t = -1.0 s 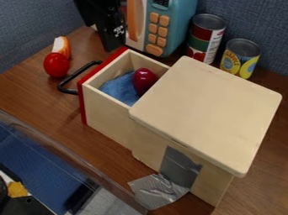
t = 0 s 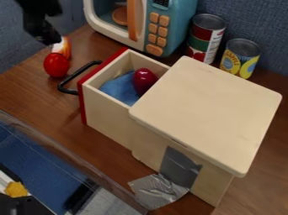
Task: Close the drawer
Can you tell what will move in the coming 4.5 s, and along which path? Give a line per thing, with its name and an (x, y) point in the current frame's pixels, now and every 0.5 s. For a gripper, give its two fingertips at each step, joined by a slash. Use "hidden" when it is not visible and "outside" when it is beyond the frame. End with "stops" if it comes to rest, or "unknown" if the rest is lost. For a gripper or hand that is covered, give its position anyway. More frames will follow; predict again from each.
wooden drawer with red front: (127, 95) (127, 95) (127, 95) (127, 95) (128, 95) (132, 98) (147, 106) (166, 116) (185, 125) (185, 125)
dark red toy fruit: (145, 82) (145, 82) (145, 82) (145, 82) (145, 82) (149, 84) (156, 88) hidden hidden hidden
blue cloth: (125, 91) (125, 91) (125, 91) (125, 91) (126, 92) (130, 94) (136, 98) hidden hidden hidden
black robot gripper: (58, 42)/(60, 13) (57, 44)/(66, 19) (63, 55)/(78, 34) (68, 72)/(84, 49) (69, 78)/(85, 57) (71, 82)/(88, 64) (80, 92)/(98, 73) (96, 102)/(115, 81) (117, 112)/(135, 89) (113, 110)/(130, 87)

